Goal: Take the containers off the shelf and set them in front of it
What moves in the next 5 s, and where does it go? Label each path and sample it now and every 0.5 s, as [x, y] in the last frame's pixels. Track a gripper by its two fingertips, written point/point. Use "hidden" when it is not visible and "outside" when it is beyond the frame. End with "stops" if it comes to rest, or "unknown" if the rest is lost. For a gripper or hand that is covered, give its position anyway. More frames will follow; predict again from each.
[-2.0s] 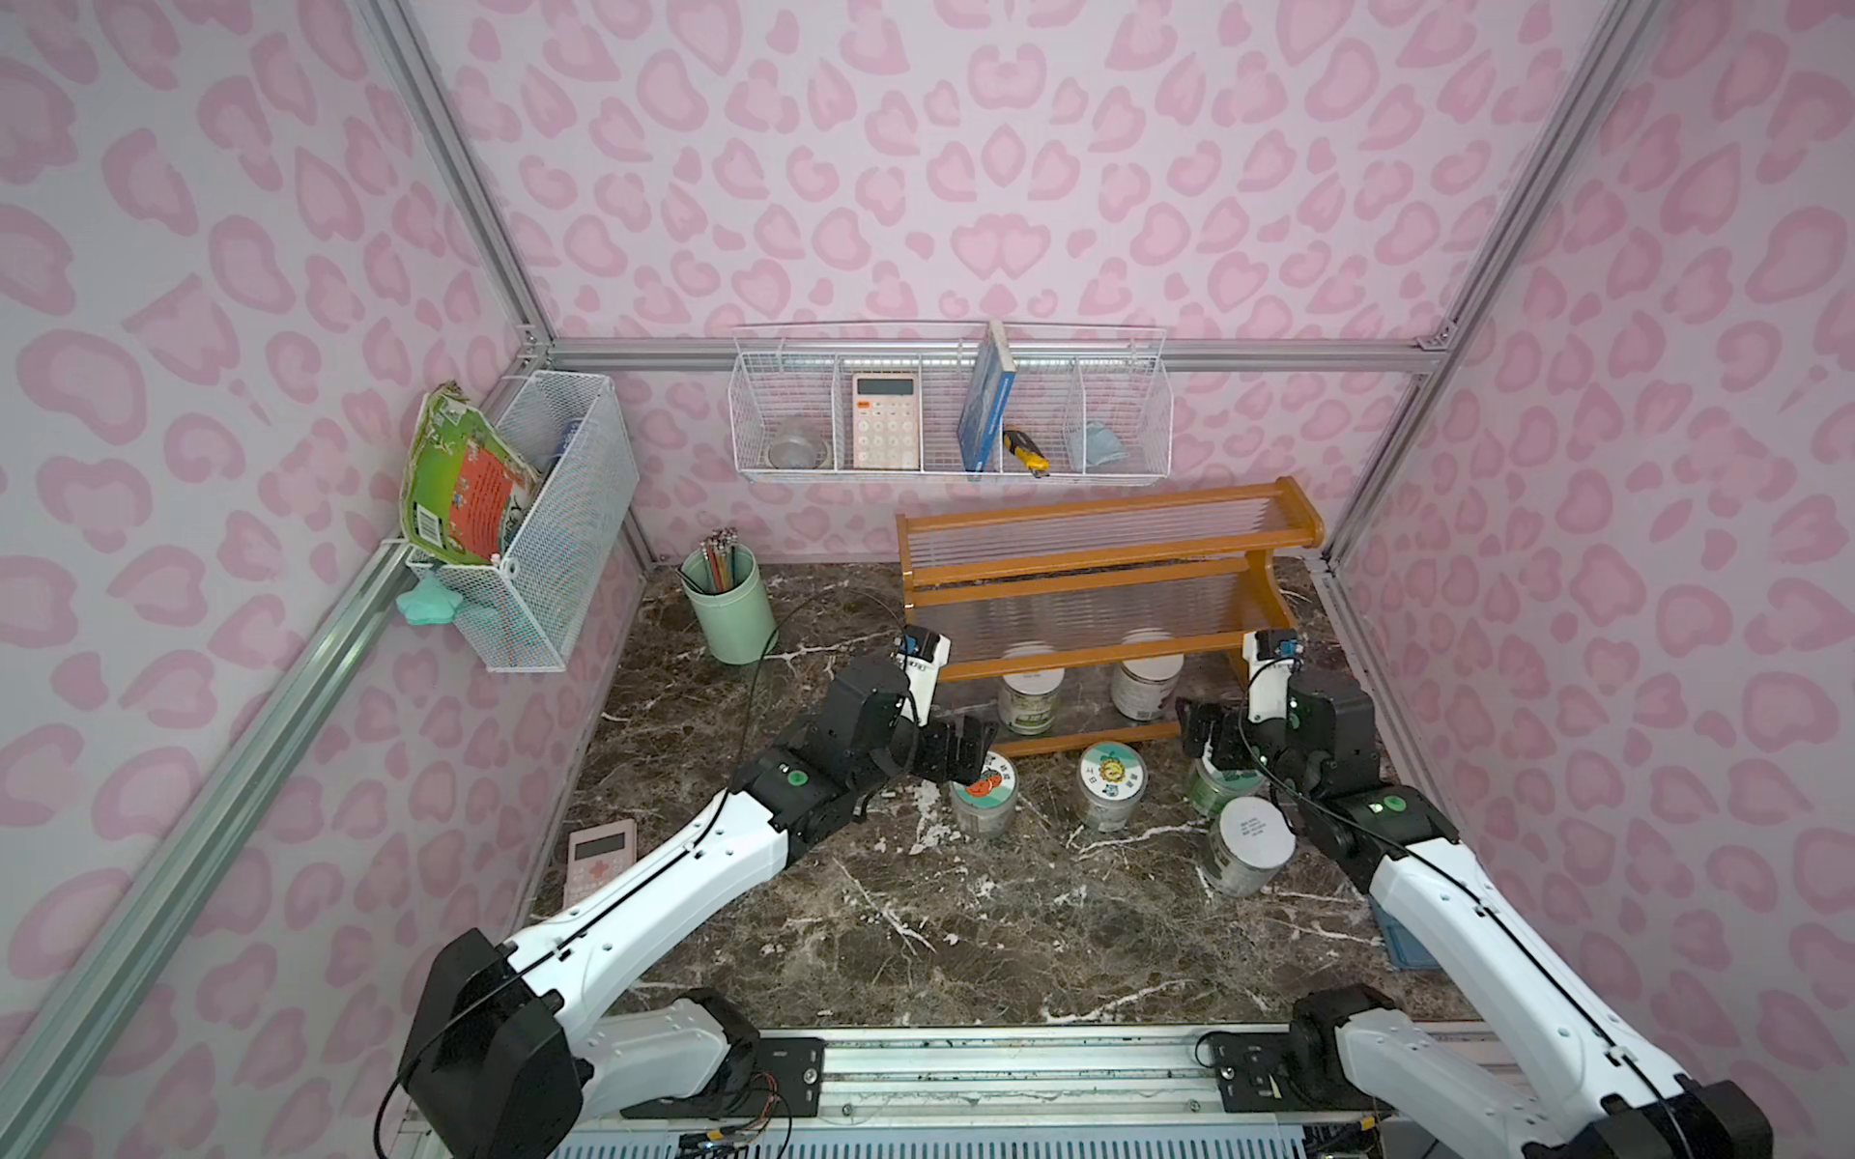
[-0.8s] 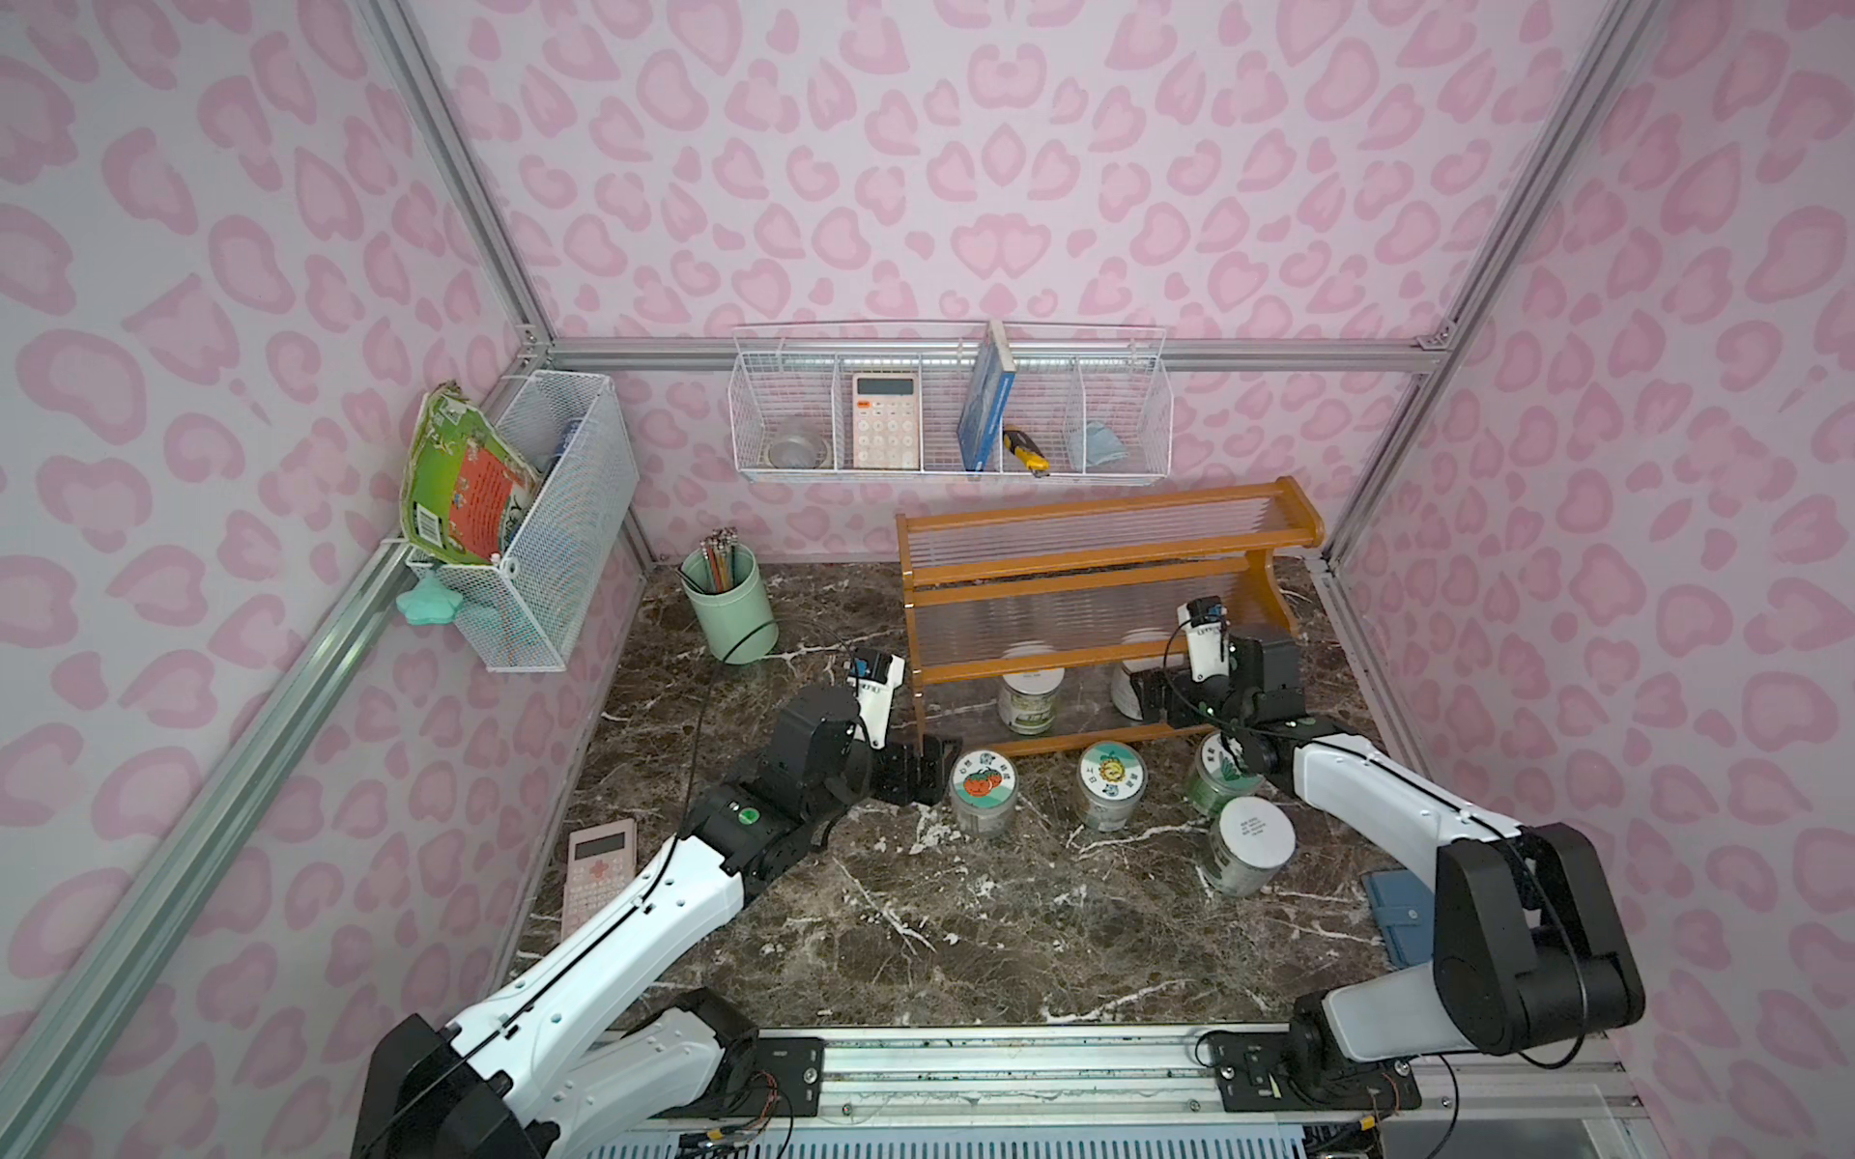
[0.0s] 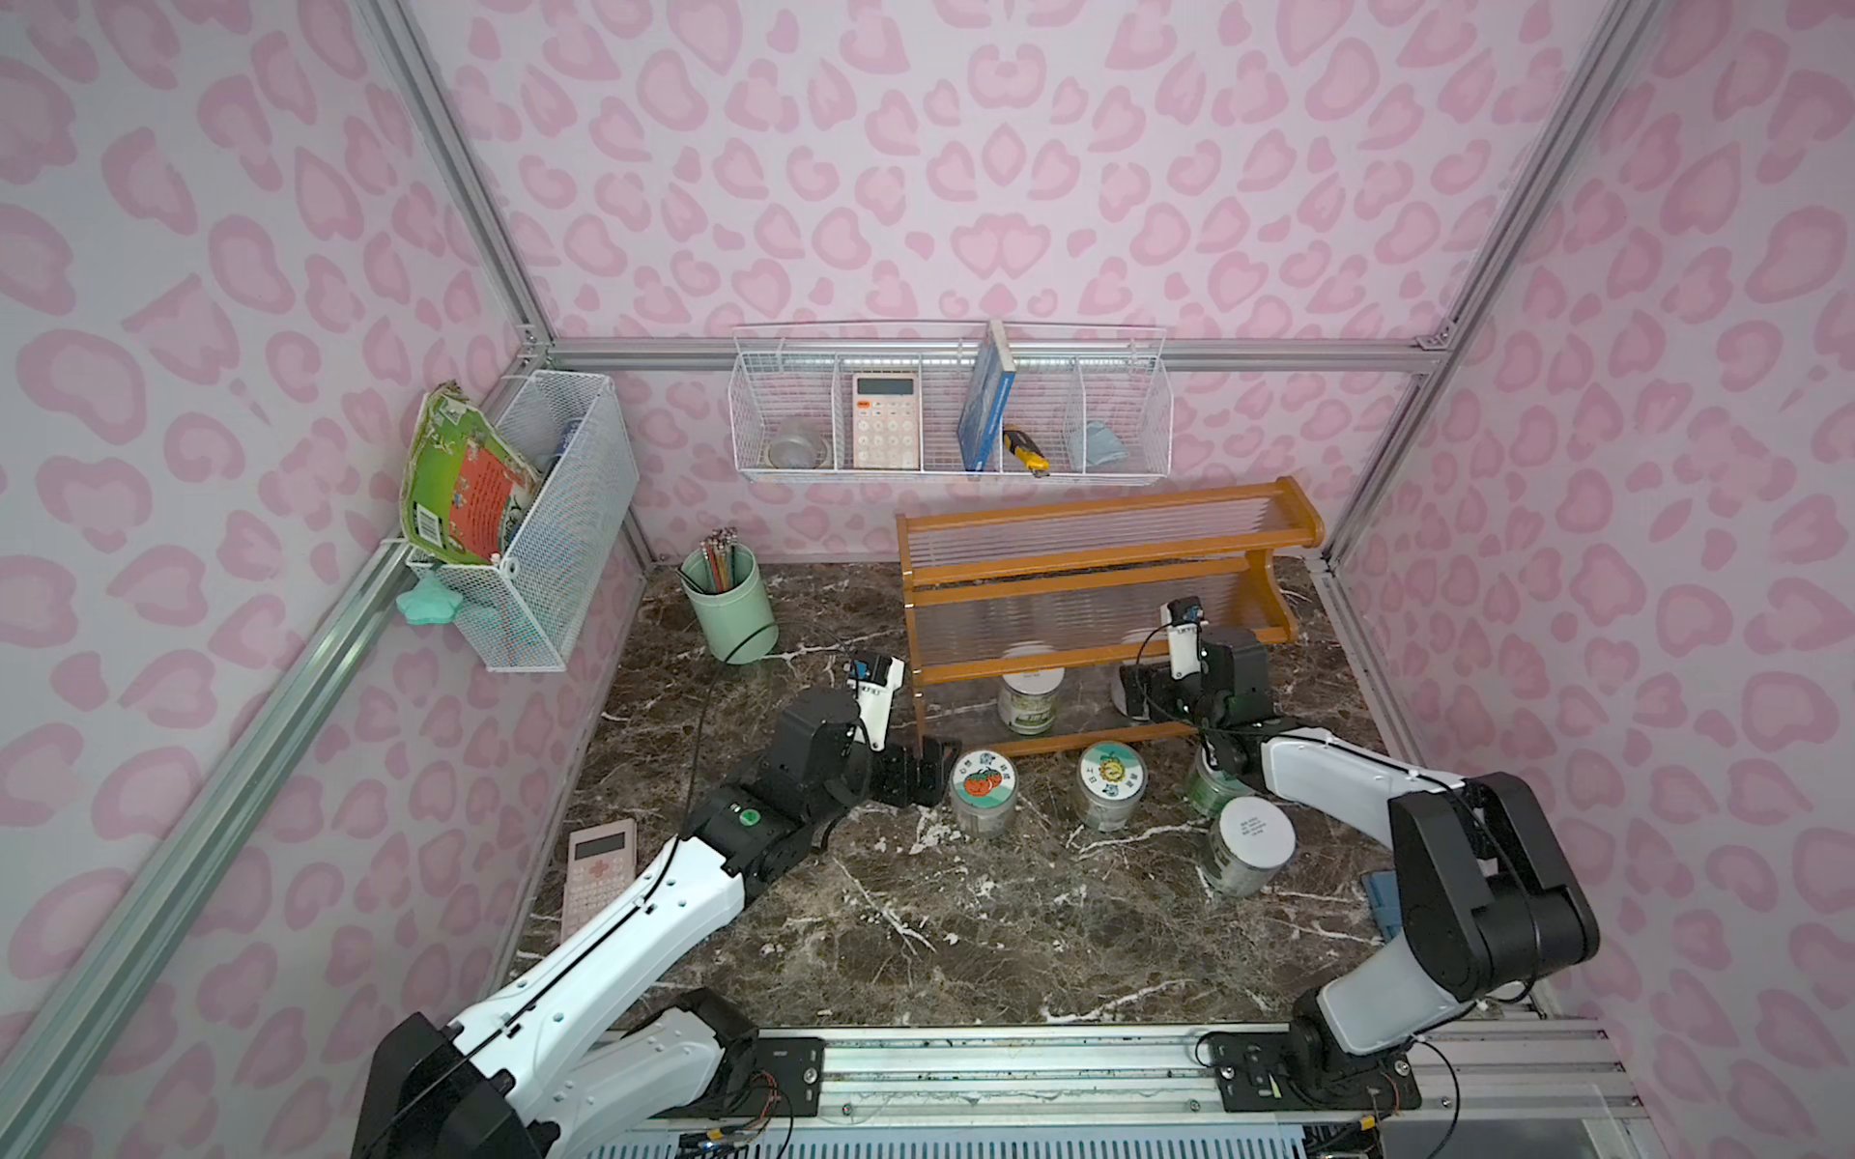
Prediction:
white-lidded clear jar: [1145, 675] [1145, 675] [1149, 673] [1155, 678] [1163, 688] [1168, 695] [1158, 744] [1141, 796] [1123, 835] [1126, 853] [1127, 863]
robot's right gripper: [1122, 670]/[1187, 658] [1119, 668]/[1183, 657] [1123, 667]/[1179, 658] [1130, 674]/[1188, 664] [1137, 687]/[1196, 676] [1138, 696]/[1197, 683] [1138, 718]/[1202, 698] [1110, 805]/[1174, 781] [1094, 842]/[1159, 821] [1100, 866]/[1164, 846] [1093, 864]/[1165, 844]

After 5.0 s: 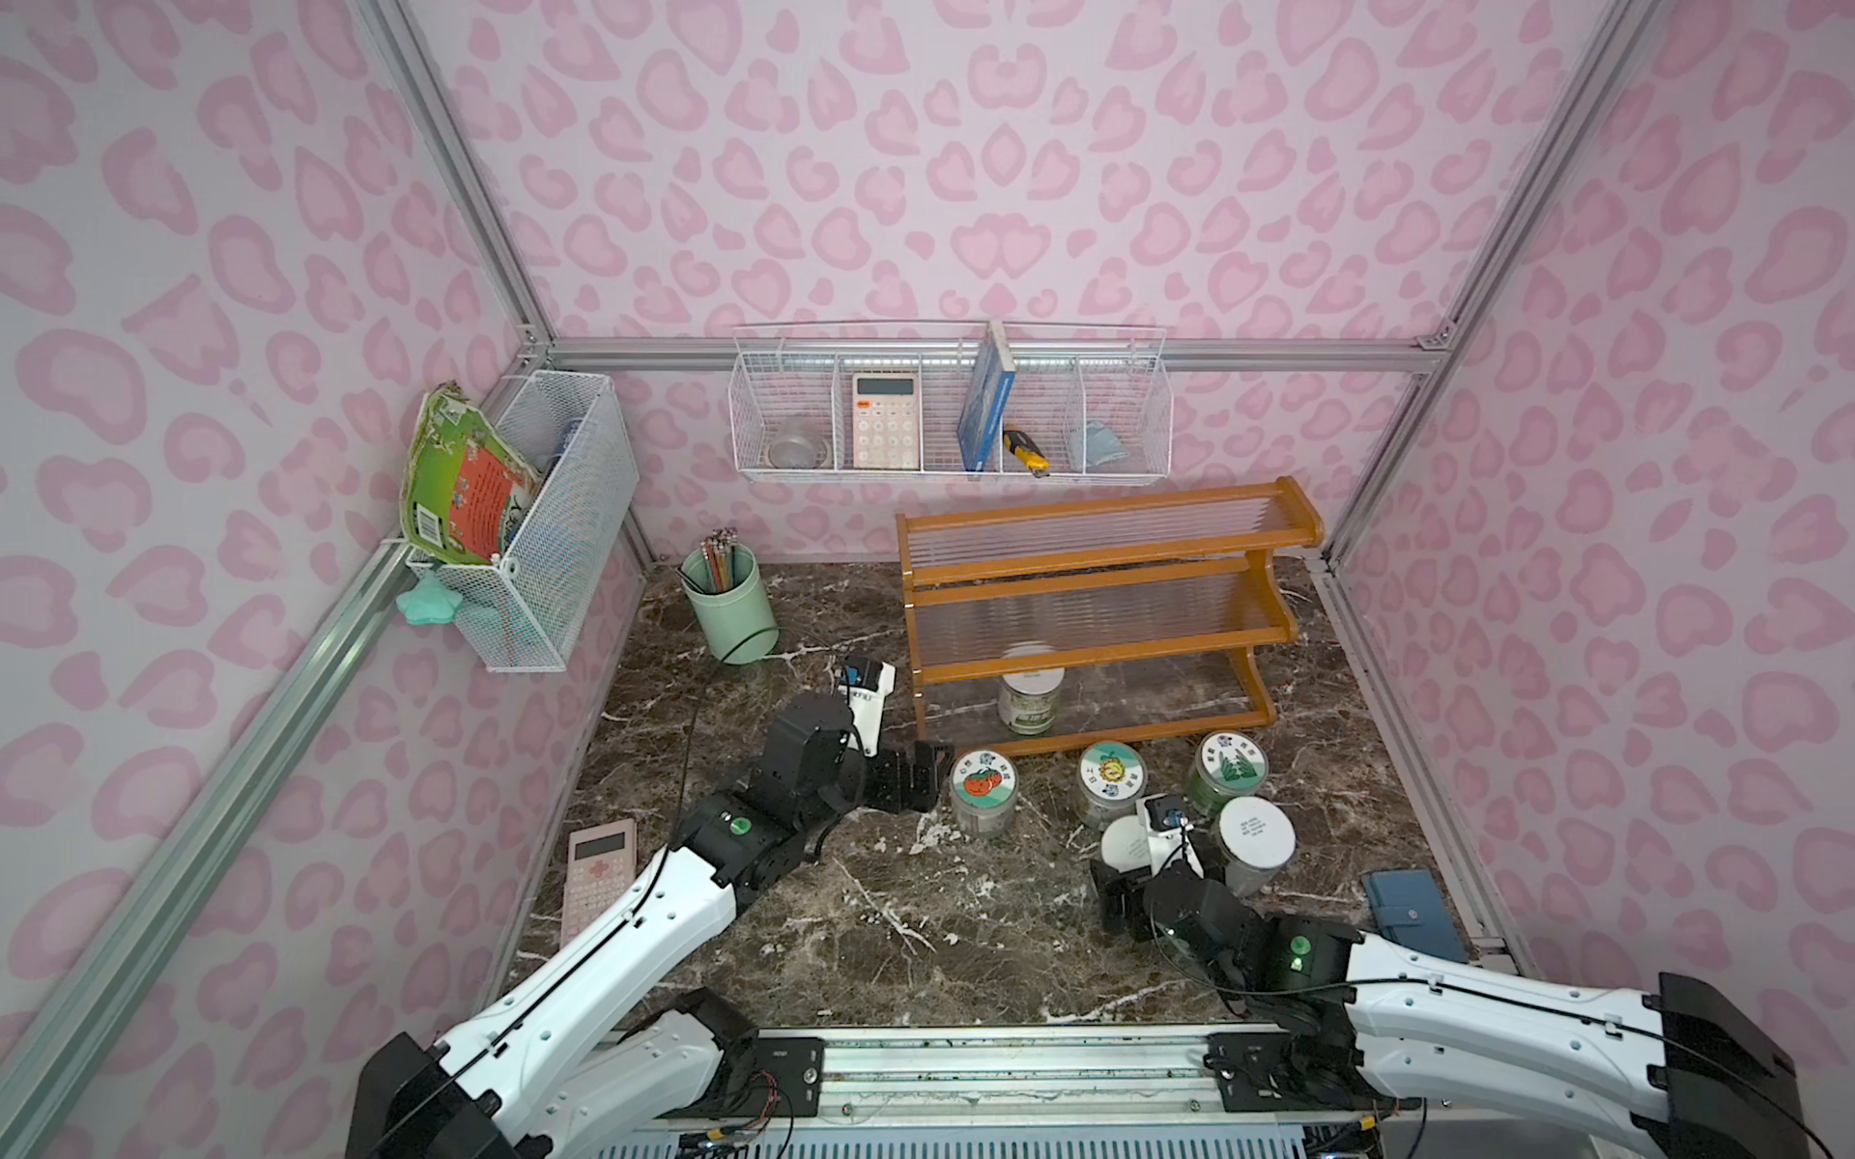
robot's left gripper: [883, 736]/[953, 751] [907, 742]/[978, 763] [951, 735]/[1029, 753] [981, 714]/[1058, 723] [1003, 695]/[1076, 703] [1001, 685]/[1072, 689] [999, 678]/[1067, 679] [983, 680]/[1049, 678] stops
robot's right gripper: [1093, 864]/[1166, 843] [1111, 834]/[1187, 821] [1157, 765]/[1235, 765] [1199, 733]/[1272, 738] [1215, 728]/[1284, 734] stops

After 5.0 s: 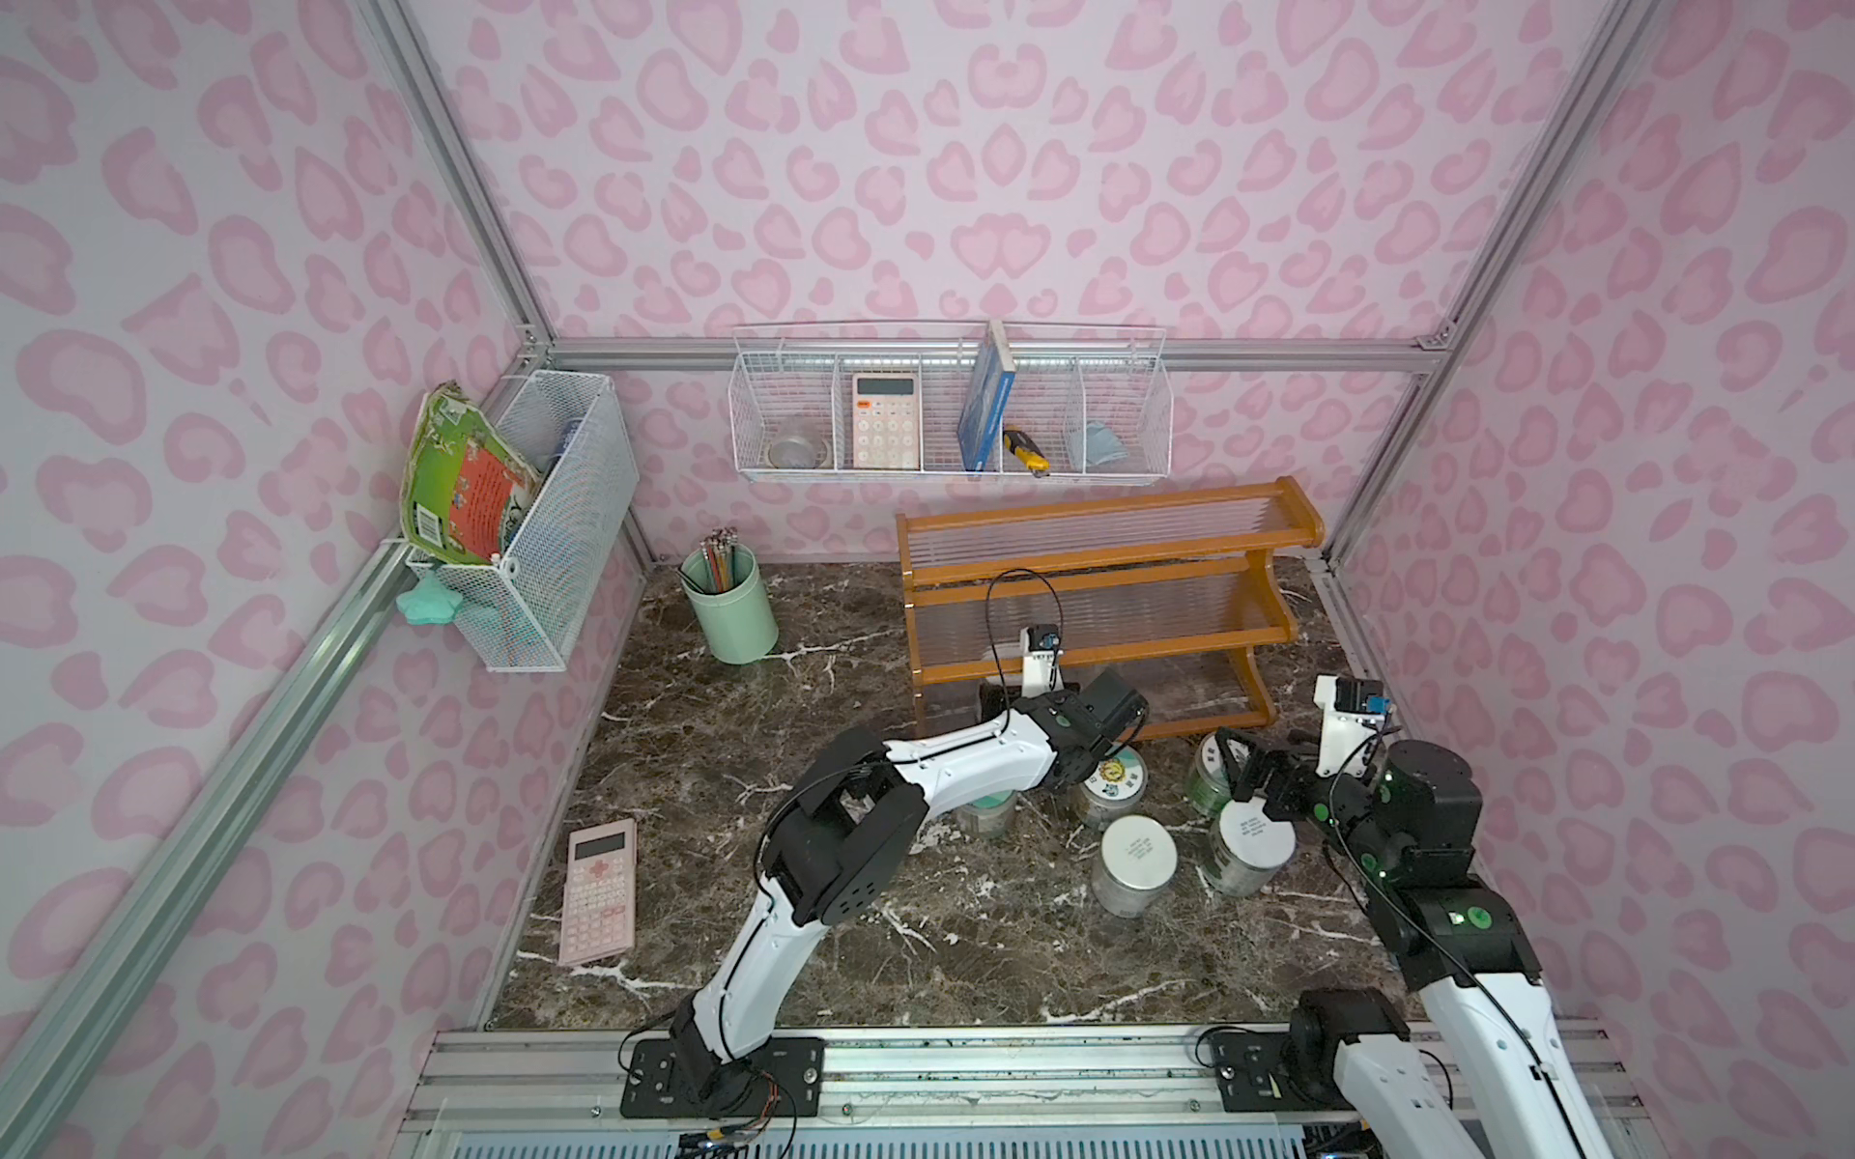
white-lidded clear jar: [1012, 684] [1014, 693] [1012, 693] [1002, 687] [994, 684] [992, 682] [993, 681] [1012, 689] [1028, 696] [1036, 704] [1038, 713]
robot's left gripper: [985, 688]/[1040, 686] [992, 695]/[1048, 695] [984, 699]/[1052, 696] [969, 691]/[1036, 685] [962, 690]/[1028, 680] [962, 684]/[1028, 676] [966, 681]/[1022, 675] [986, 686]/[1043, 684] [1005, 684]/[1063, 685] [1014, 698]/[1075, 701] [1012, 712]/[1073, 714]

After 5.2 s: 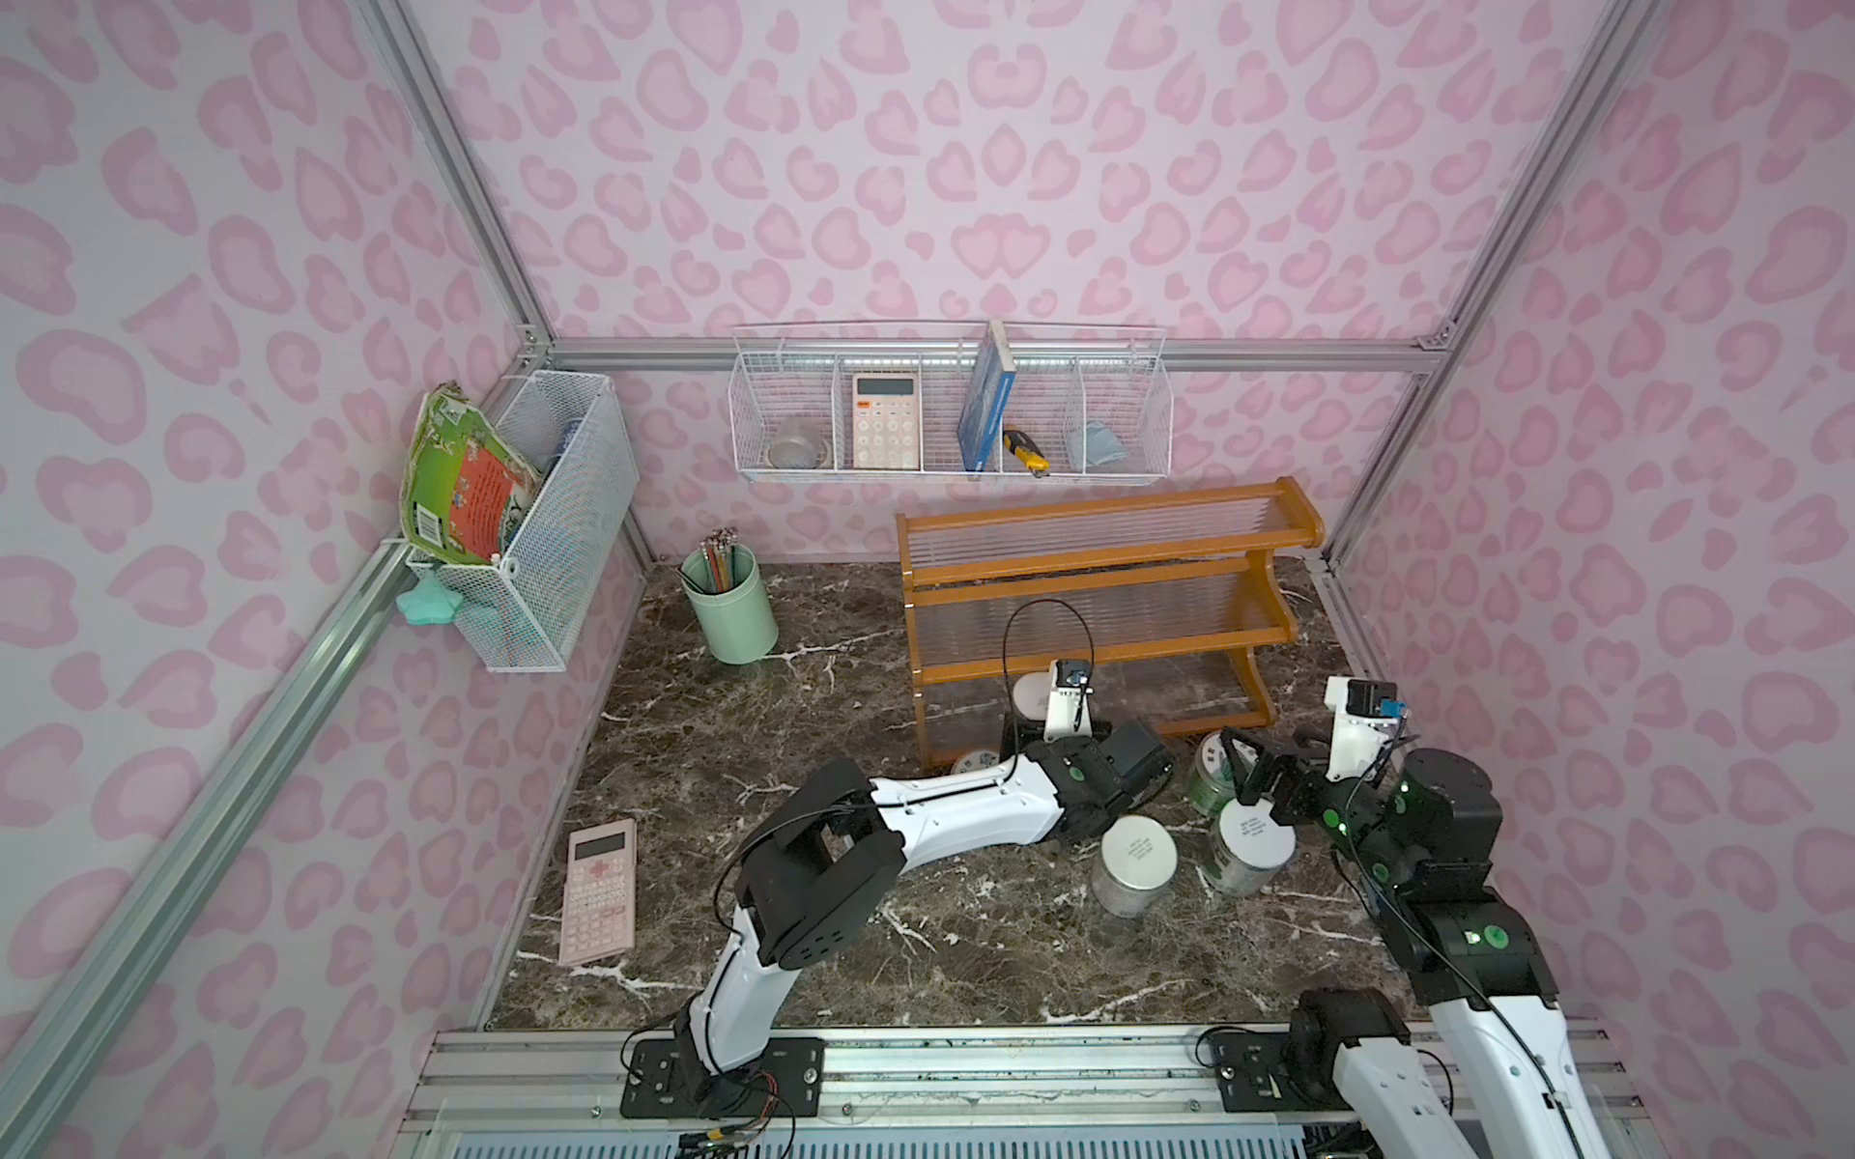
white-lidded clear jar: [1038, 716] [1054, 721] [1065, 743] [1059, 800] [1019, 846] [1012, 873] stops
robot's left gripper: [1012, 715]/[1074, 718] [1026, 720]/[1090, 724] [1037, 726]/[1106, 732] [1023, 805]/[1098, 820] [971, 853]/[1045, 864] [976, 870]/[1049, 885] [973, 875]/[1043, 897] [963, 873]/[1029, 896] [971, 869]/[1042, 895] [979, 861]/[1060, 892] [926, 835]/[1015, 856]

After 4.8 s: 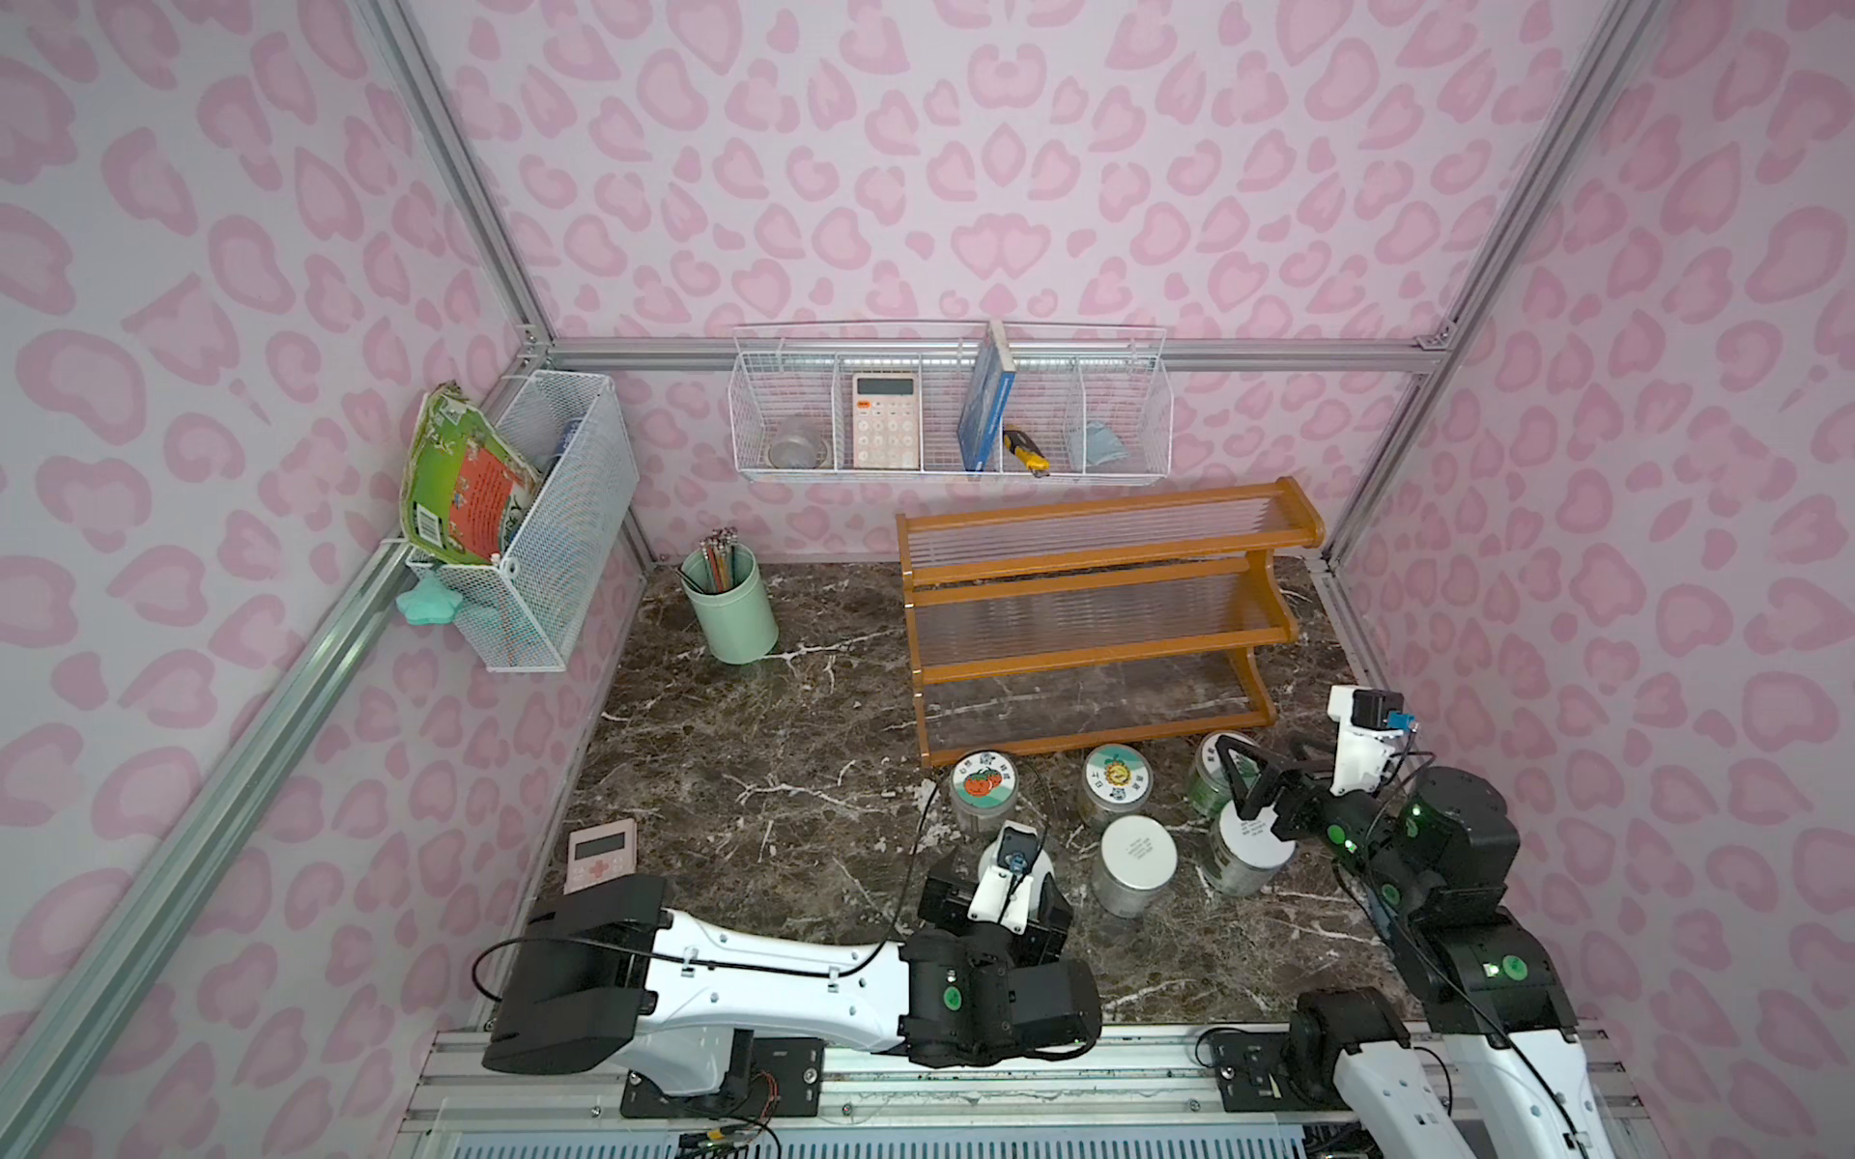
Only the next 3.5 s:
robot's left gripper: [960, 849]/[1045, 876] [808, 775]/[906, 774] [710, 762]/[806, 749] [702, 723]/[785, 704] [683, 729]/[759, 707] stops
robot's right gripper: [1219, 740]/[1285, 736] [1233, 705]/[1306, 706] [1247, 700]/[1328, 710] [1268, 707]/[1350, 724] [1268, 705]/[1350, 721] [1267, 710]/[1348, 724] [1253, 717]/[1334, 728] [1251, 712]/[1334, 727]

